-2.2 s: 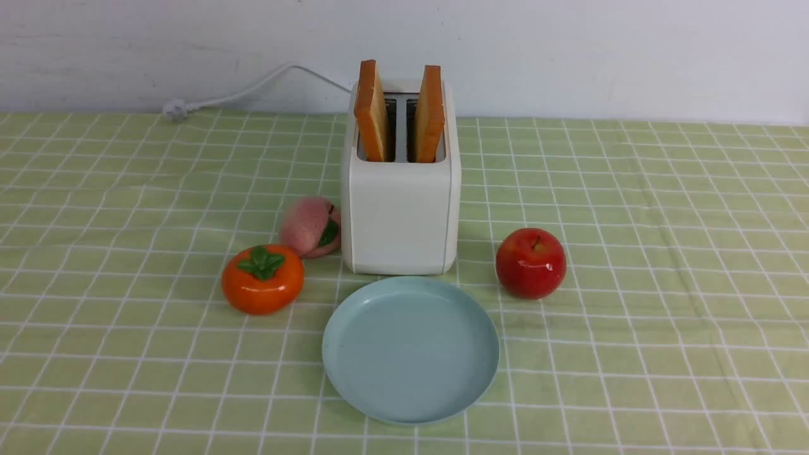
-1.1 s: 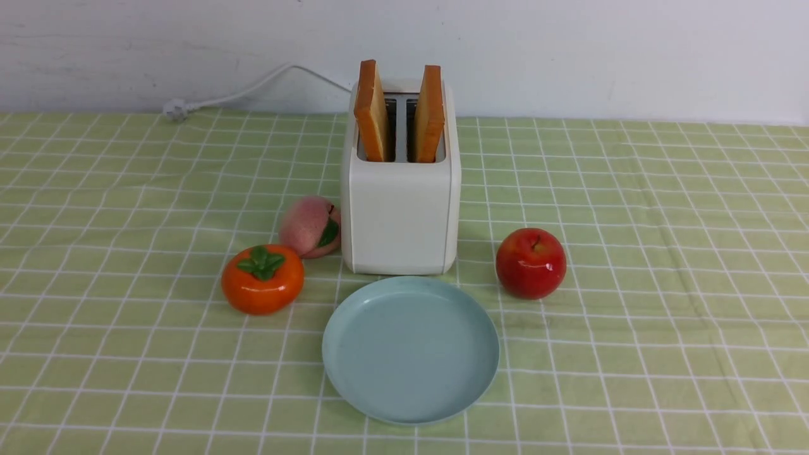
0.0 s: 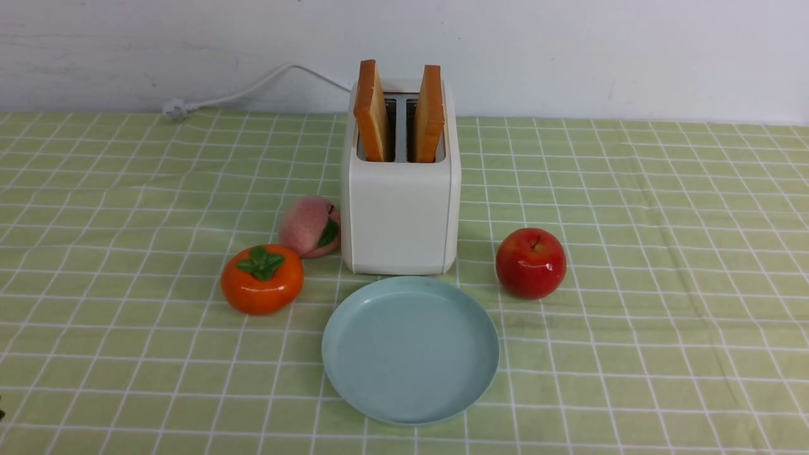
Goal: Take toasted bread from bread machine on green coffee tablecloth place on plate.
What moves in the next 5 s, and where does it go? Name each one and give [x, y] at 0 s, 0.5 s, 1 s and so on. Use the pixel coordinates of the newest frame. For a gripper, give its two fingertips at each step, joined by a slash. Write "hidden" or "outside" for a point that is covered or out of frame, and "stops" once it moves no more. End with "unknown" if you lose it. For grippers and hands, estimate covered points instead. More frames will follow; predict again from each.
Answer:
toasted bread slice: [372, 119] [372, 119] [372, 119] [372, 119] [372, 119] [375, 118] [378, 117] [377, 78] [363, 68] [399, 214] [440, 347]
robot's left gripper: outside outside [67, 180]/[67, 180] [288, 123]/[293, 123] [317, 105]/[364, 107] [344, 73]/[389, 71] [367, 115]/[393, 114] [374, 96]/[384, 96] outside [369, 281]/[382, 283] [421, 318]/[432, 317]
robot's right gripper: outside outside outside outside [806, 121]/outside [802, 123]/outside [801, 124]/outside [800, 127]/outside [806, 131]/[807, 130] [798, 158]/[798, 157] [793, 166]/[794, 166]

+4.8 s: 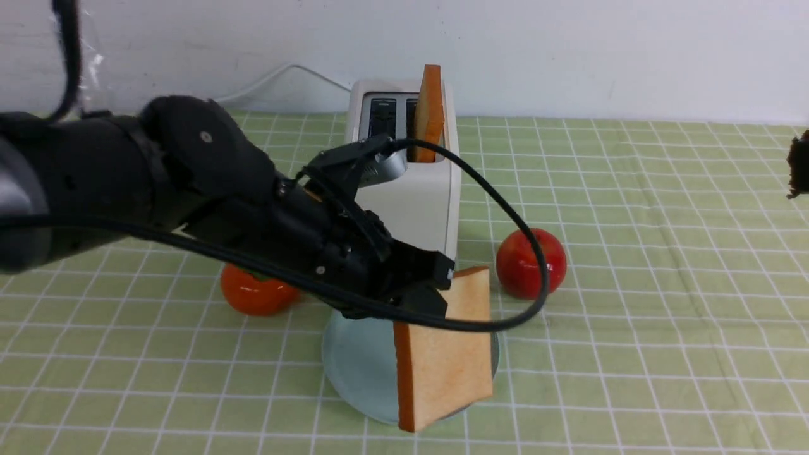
toasted bread slice: [444, 349] [435, 344] [410, 351] stops
toasted bread slice: [430, 120] [430, 120] [430, 120] [430, 120] [430, 120] [430, 120] [430, 120] [433, 120] [439, 100] [518, 81] [524, 144]
robot's left gripper: [426, 314]/[438, 314] [420, 313]/[431, 313] [376, 307]/[436, 317] [345, 205]/[396, 228] [258, 182]/[258, 182] [96, 306]/[96, 306] [89, 312]/[89, 312] [89, 311]/[89, 311] [90, 313]/[90, 313] [88, 312]/[89, 312] [90, 322]/[91, 323]
robot's right gripper: [796, 159]/[797, 158] [792, 165]/[793, 164] [792, 165]/[793, 164] [791, 169]/[792, 167] [762, 203]/[764, 203] [546, 128]/[548, 127] [421, 90]/[464, 88] [420, 116]/[464, 115] [431, 108]/[443, 108] outside [635, 179]/[651, 174]

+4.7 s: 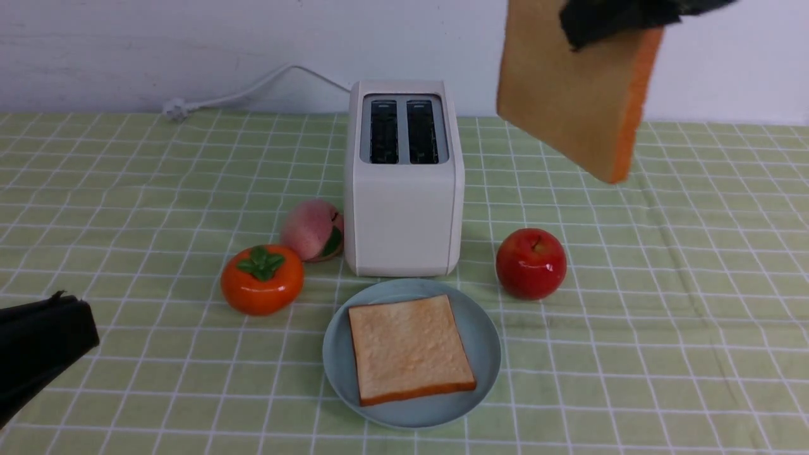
toasted bread slice: [578, 77] [477, 203] [384, 322] [396, 334] [409, 346] stops
robot's left gripper: [89, 315]/[89, 315] [94, 331]/[95, 332] [99, 353]/[100, 353] [99, 353]/[100, 354] [100, 355]/[101, 355] [103, 388]/[103, 389] [107, 394]/[107, 394] stops
robot's right gripper: [568, 24]/[584, 20] [523, 262]/[536, 259] [384, 294]/[394, 296] [405, 298]/[427, 304] [575, 214]/[606, 213] outside outside outside outside outside outside

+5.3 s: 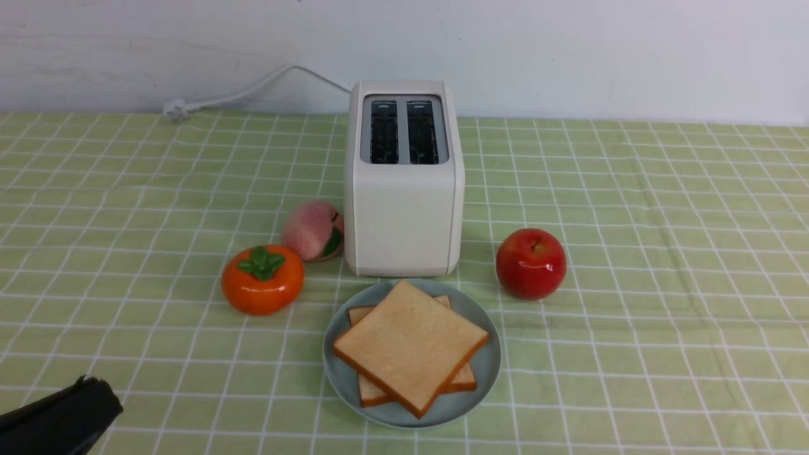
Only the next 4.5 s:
robot's left gripper: [107, 394]/[108, 395] [106, 394]/[108, 395] [105, 394]/[109, 395] [28, 393]/[28, 393] outside stops

